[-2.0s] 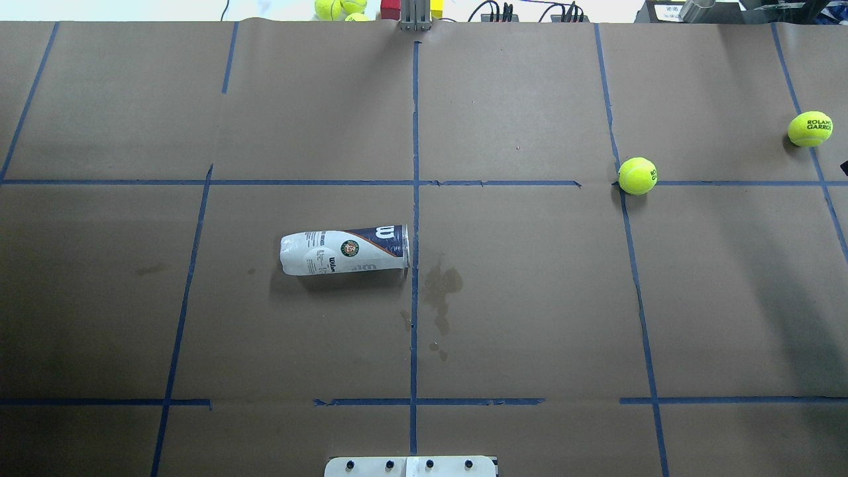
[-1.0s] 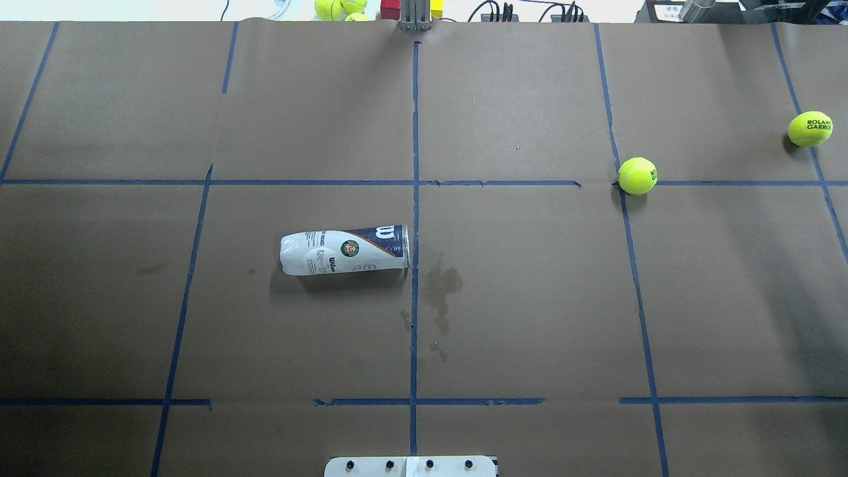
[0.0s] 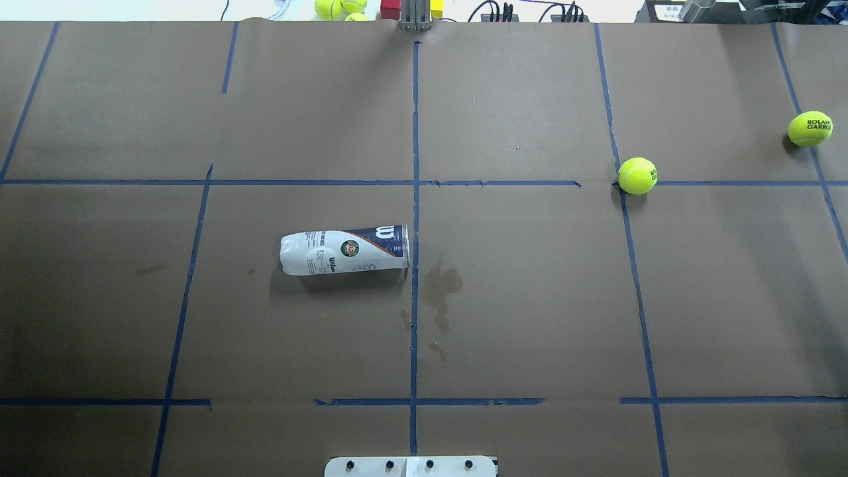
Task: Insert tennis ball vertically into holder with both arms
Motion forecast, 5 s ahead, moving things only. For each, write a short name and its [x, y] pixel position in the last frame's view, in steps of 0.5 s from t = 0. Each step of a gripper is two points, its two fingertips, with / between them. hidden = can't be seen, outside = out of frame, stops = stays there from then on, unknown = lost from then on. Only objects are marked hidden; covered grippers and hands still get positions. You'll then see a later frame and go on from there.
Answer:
robot's left gripper: outside outside outside/[2, 169] [177, 178]/[203, 203] [295, 183]/[310, 225] [345, 186]/[356, 234] [361, 203]/[370, 253] [388, 212]/[394, 263] [395, 213]/[396, 262] [396, 217]/[395, 266] [396, 224]/[396, 272]

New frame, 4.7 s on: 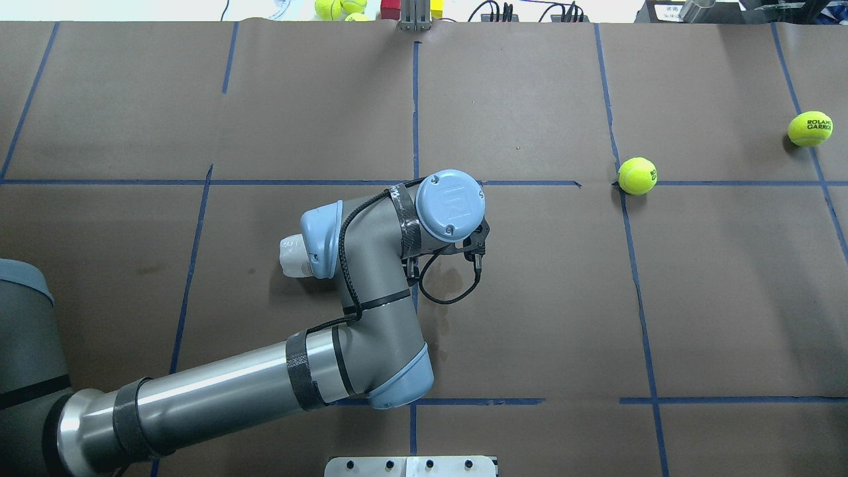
clear tennis ball can: [344, 252] [345, 250] [346, 247] hidden [398, 217] [410, 212] [424, 207] [424, 209] [418, 211] [418, 217] [420, 224]
robot's left gripper: [396, 221]/[396, 269] [395, 225]/[395, 272] [396, 227]/[396, 270] [410, 212]/[410, 247] [435, 188]/[440, 226] [449, 166]/[459, 205] [448, 165]/[458, 205] [439, 166]/[448, 205] [426, 168]/[435, 206] [427, 180]/[436, 217] [428, 184]/[437, 223]
robot's right gripper: outside outside outside outside [832, 191]/outside [803, 153]/outside [745, 115]/[795, 121] [711, 111]/[762, 118] [693, 119]/[745, 126] [658, 139]/[711, 143] [632, 169]/[682, 170]

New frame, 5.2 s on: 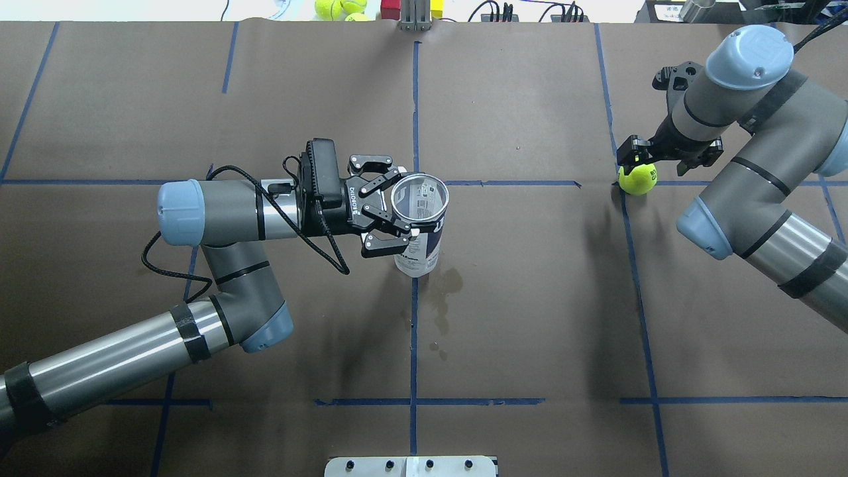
clear tennis ball can: [419, 224] [419, 224] [417, 225] [417, 228] [418, 232] [420, 235] [421, 237] [422, 240] [420, 243] stops
yellow tennis ball: [637, 175] [637, 175] [637, 175] [612, 157] [573, 128] [520, 122] [448, 175] [425, 198] [422, 213] [419, 258] hidden
robot's left gripper: [428, 184]/[437, 223] [428, 184]/[437, 223] [427, 184]/[436, 224] [422, 186]/[431, 226] [421, 190]/[430, 229] [428, 195]/[438, 235] [429, 196]/[439, 236] [430, 198]/[440, 239] [429, 202]/[439, 243] stops
robot's right gripper: [625, 173]/[674, 174] [616, 175]/[663, 175] [610, 185]/[655, 184] [612, 174]/[645, 175] [574, 127]/[611, 135] [491, 120]/[531, 137] [413, 185]/[455, 201] [399, 201]/[440, 217] [399, 192]/[450, 213] [393, 191]/[453, 215] [495, 152]/[551, 177]

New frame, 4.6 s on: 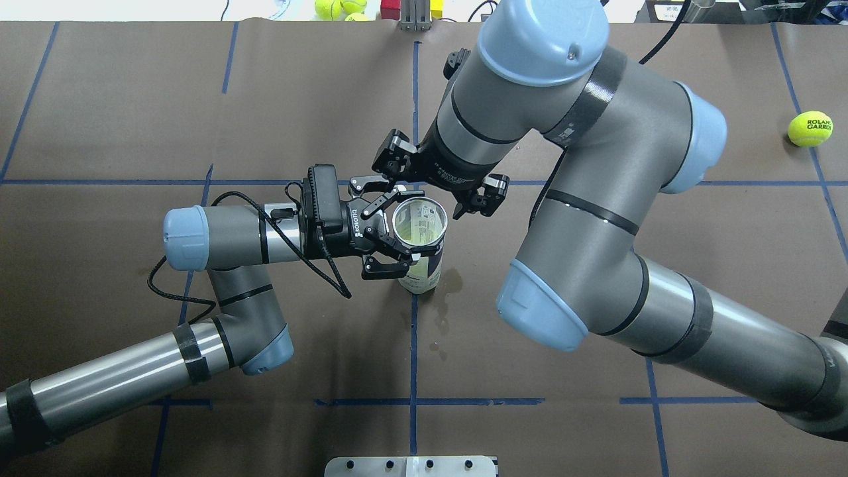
yellow tennis ball: [810, 129] [810, 129] [810, 129] [810, 129] [810, 129] [810, 129] [810, 129] [808, 125] [789, 104] [711, 90] [561, 156]
robot's left gripper: [427, 201]/[438, 247] [425, 199]/[436, 249] [420, 199]/[431, 251] [415, 200]/[426, 252] [411, 201]/[423, 253] stops
robot's right gripper: [394, 189]/[454, 213] [517, 148]/[574, 171] [744, 122]/[799, 120] [808, 119]/outside [808, 137]/outside [801, 143]/[847, 131] [795, 146]/[839, 132] [791, 144]/[832, 130] [769, 114]/[801, 104] [681, 96]/[718, 94] [518, 167]/[560, 178]

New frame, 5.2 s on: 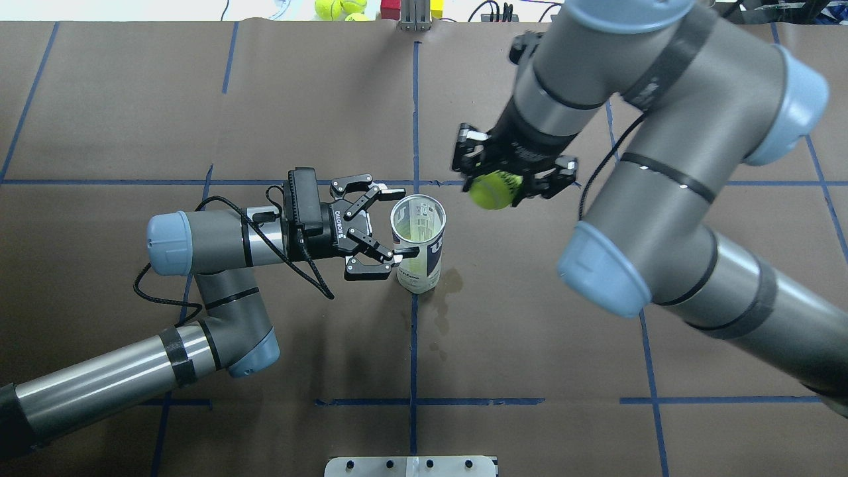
yellow tennis ball: [494, 186] [456, 191] [417, 196] [417, 215] [417, 234] [417, 248] stops
robot's left gripper: [407, 198]/[419, 250] [407, 198]/[419, 251] [406, 197]/[419, 250] [397, 200]/[409, 253] [364, 203]/[376, 256] [329, 161]/[345, 210] [260, 103]/[287, 142] [143, 79]/[183, 103] [34, 66]/[82, 81] outside outside
robot's right gripper: [469, 188]/[512, 201] [402, 201]/[446, 214] [389, 201]/[436, 216] [379, 192]/[442, 211] [451, 132]/[509, 156] [616, 99]/[675, 114] [745, 76]/[805, 76] [797, 80]/outside [835, 104]/outside [847, 112]/outside outside

